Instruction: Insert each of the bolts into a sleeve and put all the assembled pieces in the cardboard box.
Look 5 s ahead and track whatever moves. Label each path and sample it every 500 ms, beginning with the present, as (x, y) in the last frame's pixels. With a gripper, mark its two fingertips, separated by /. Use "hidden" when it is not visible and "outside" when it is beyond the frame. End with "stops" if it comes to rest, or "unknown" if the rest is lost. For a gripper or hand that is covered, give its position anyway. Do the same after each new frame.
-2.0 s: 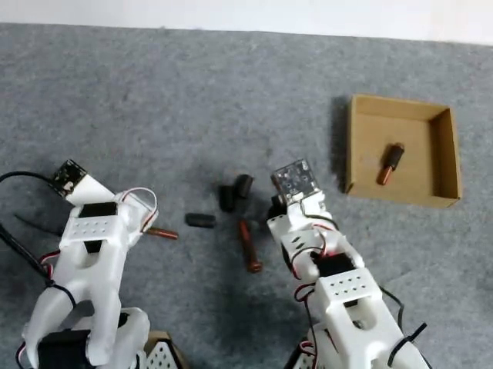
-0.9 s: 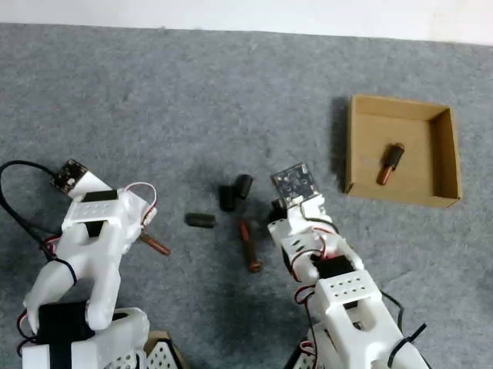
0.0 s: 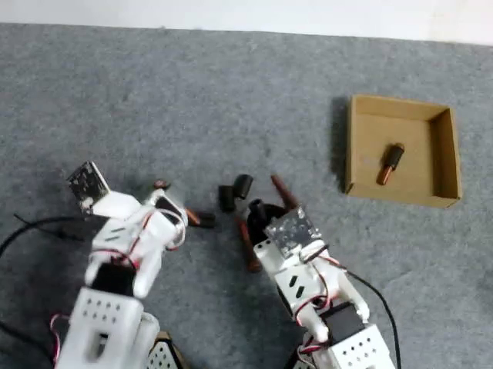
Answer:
copper bolt: (179, 203) (209, 194) (218, 197) (219, 197) (220, 198) (222, 199) (224, 201) (224, 202) (223, 202) (223, 202) (229, 211)
black sleeve: (260, 212) (250, 221) (250, 223) (249, 227) (250, 228) (250, 230) stops
left gripper: (162, 189)/(169, 188) (193, 181)/(203, 175) (203, 184)/(213, 178) (204, 184)/(214, 177) (205, 184)/(215, 179) (207, 185)/(217, 180) (209, 187)/(219, 181) (209, 187)/(219, 181) (208, 188)/(218, 181) (208, 188)/(218, 181) (214, 197)/(224, 191)
right gripper: (250, 214)/(266, 204) (240, 223)/(256, 211) (240, 225)/(255, 213) (239, 228)/(254, 217) (240, 229)/(254, 218) (239, 231)/(254, 220) stops

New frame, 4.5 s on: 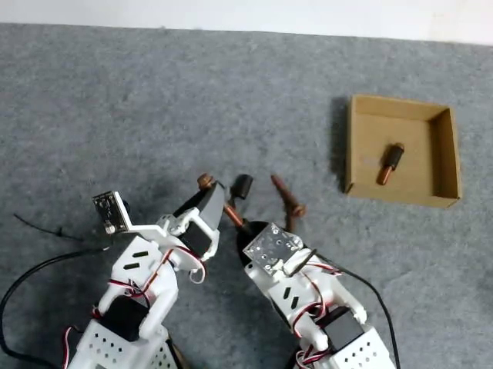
copper bolt: (223, 202) (229, 211) (241, 222) (251, 235) (259, 241) (308, 212) (361, 184) (396, 178) (406, 175) stops
black sleeve: (252, 233) (252, 233) (252, 234) (253, 236) (255, 234) (306, 205) (361, 178) hidden (406, 170) hidden hidden
left gripper: (208, 188)/(218, 181) (214, 197)/(224, 191) (226, 209)/(236, 204) (218, 204)/(246, 197) (211, 199)/(249, 191) (190, 196)/(228, 184) (168, 190)/(197, 183) (162, 188)/(186, 188) (163, 189)/(186, 189) (163, 189)/(186, 189) (140, 187)/(163, 184)
right gripper: (240, 233)/(254, 222) (240, 233)/(254, 222) (240, 233)/(254, 222) (240, 234)/(255, 222) (242, 233)/(258, 220) (294, 203)/(313, 196) (351, 175)/(370, 174) (392, 165)/(408, 170) (402, 162)/(421, 172) (396, 155)/(423, 165) (330, 173)/(359, 175)

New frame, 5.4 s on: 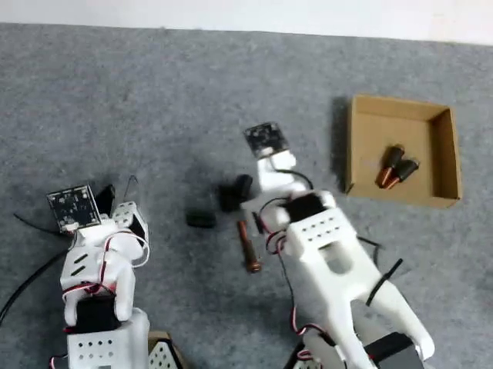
black sleeve: (243, 186) (243, 186) hidden hidden hidden hidden hidden (286, 197) (301, 203) (316, 210) (316, 210)
left gripper: (111, 184)/(132, 176) (110, 184)/(132, 175) (110, 184)/(132, 175) (110, 184)/(132, 175) (110, 184)/(132, 175) (110, 184)/(132, 175) (123, 182)/(145, 176) (147, 189)/(173, 185) (189, 209)/(221, 207) (231, 229)/(269, 228) (230, 247)/(260, 244)
right gripper: (243, 204)/(271, 194) (230, 193)/(258, 187) (230, 186)/(255, 186) (236, 185)/(258, 185) (241, 183)/(260, 183) (246, 181)/(263, 181) (262, 191)/(278, 187) (277, 198)/(294, 193) (292, 204)/(309, 200) (307, 209)/(325, 207) (307, 209)/(325, 207)

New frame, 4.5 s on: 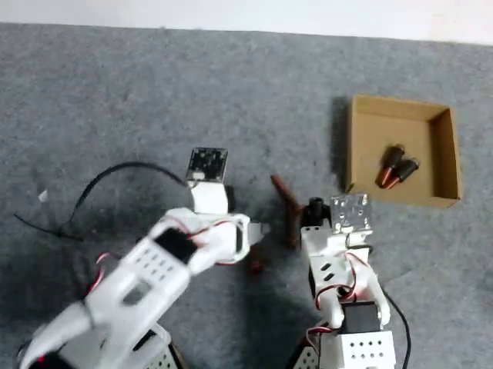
copper bolt: (249, 246) (249, 246) (245, 247) (241, 249) (227, 241) (199, 220) (146, 187) (148, 188) (147, 189) (148, 189) (148, 185)
left gripper: (231, 229)/(269, 228) (230, 247)/(260, 244) (232, 251)/(254, 249) (234, 255)/(248, 255) (223, 247)/(231, 249) (193, 219)/(199, 227) (139, 184)/(141, 193) (133, 182)/(153, 189) (119, 191)/(146, 181) (125, 199)/(145, 181) (131, 196)/(145, 177)

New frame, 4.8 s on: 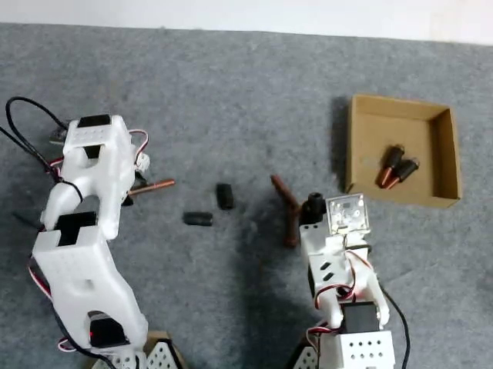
copper bolt: (148, 188) (149, 180) (151, 172) (166, 175) (184, 180) (203, 184) (215, 188) (215, 188) (215, 187) (230, 196) (233, 196)
black sleeve: (315, 205) (315, 205) (315, 205) (302, 207) (286, 210) (270, 213) (248, 228) (247, 221) (246, 217) (249, 217) (251, 217)
left gripper: (129, 204)/(144, 181) (134, 186)/(145, 171) (138, 167)/(147, 160) (154, 166)/(163, 160) (172, 169)/(182, 162) (190, 171)/(201, 165) (201, 176)/(213, 169) (201, 177)/(213, 170) (199, 174)/(211, 167) (215, 181)/(227, 175) (217, 180)/(229, 175)
right gripper: (305, 205)/(324, 202) (305, 205)/(324, 202) (305, 205)/(324, 202) (293, 208)/(310, 203) (277, 211)/(293, 204) (261, 214)/(277, 205) (239, 228)/(253, 216) (236, 220)/(251, 209) (236, 216)/(250, 205) stops

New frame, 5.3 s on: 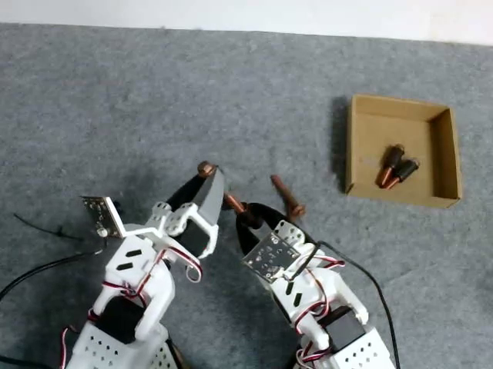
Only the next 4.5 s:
copper bolt: (223, 188) (220, 189) (222, 189) (225, 191) (226, 194) (233, 198) (245, 212) (274, 211) (313, 201) (344, 194)
black sleeve: (250, 217) (253, 215) (253, 214) (247, 218) (248, 218) (250, 218) (255, 217) (278, 209) (314, 197) (343, 188)
left gripper: (206, 173)/(218, 167) (201, 175)/(213, 168) (204, 174)/(216, 168) (210, 177)/(221, 170) (211, 179)/(223, 172) (218, 184)/(230, 178) (229, 198)/(244, 192) (213, 192)/(225, 187) (178, 172)/(186, 170) (151, 156)/(155, 157)
right gripper: (239, 216)/(254, 204) (241, 214)/(257, 204) (241, 214)/(257, 203) (236, 217)/(251, 205) (236, 218)/(252, 206) (239, 217)/(254, 206) (244, 215)/(259, 203) (267, 206)/(283, 196) (303, 192)/(321, 186) (332, 181)/(351, 178)

